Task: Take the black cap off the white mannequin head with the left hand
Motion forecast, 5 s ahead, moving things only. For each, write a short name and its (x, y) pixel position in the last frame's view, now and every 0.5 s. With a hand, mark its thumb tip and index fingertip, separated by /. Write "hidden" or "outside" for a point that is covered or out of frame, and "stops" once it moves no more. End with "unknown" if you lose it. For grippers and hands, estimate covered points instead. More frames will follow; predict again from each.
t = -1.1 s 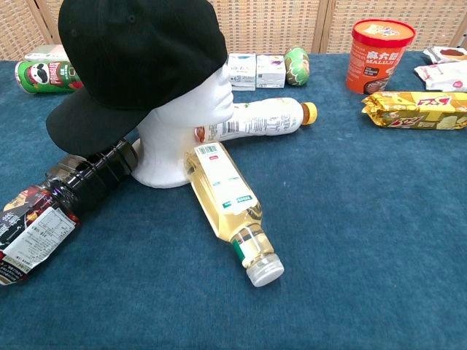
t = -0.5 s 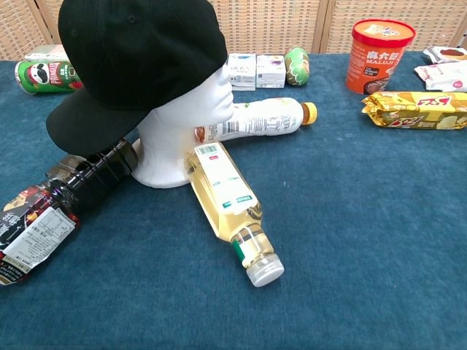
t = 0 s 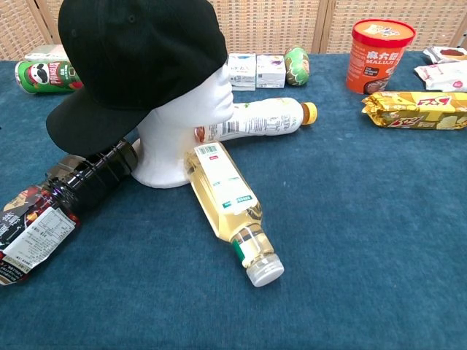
black baseball cap: (136, 64) (136, 64) (136, 64) (141, 62) (147, 57) (144, 53) (144, 50) (148, 45) (151, 37) (150, 21) (178, 6)
white mannequin head: (154, 90) (154, 90) (154, 90) (157, 89) (162, 87) (161, 87) (162, 86) (166, 85) (170, 85) (171, 84) (165, 84)
left robot hand: outside (34, 136)/(35, 33) (67, 136)/(75, 38) (80, 137)/(88, 37) (81, 128)/(85, 31) (68, 116)/(71, 28) (62, 110)/(72, 41) (63, 106)/(74, 61) (62, 97)/(67, 71) (49, 68)/(53, 45) outside

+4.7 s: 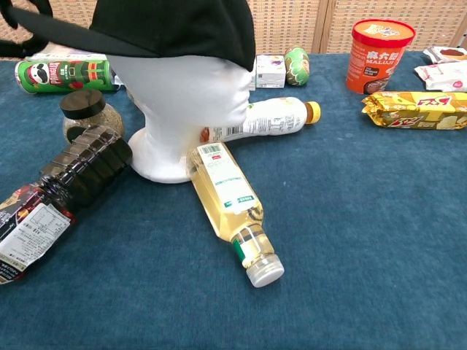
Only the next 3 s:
black baseball cap: (151, 9) (196, 4) hidden hidden hidden (38, 38) (42, 75)
white mannequin head: (174, 83) (160, 85) stops

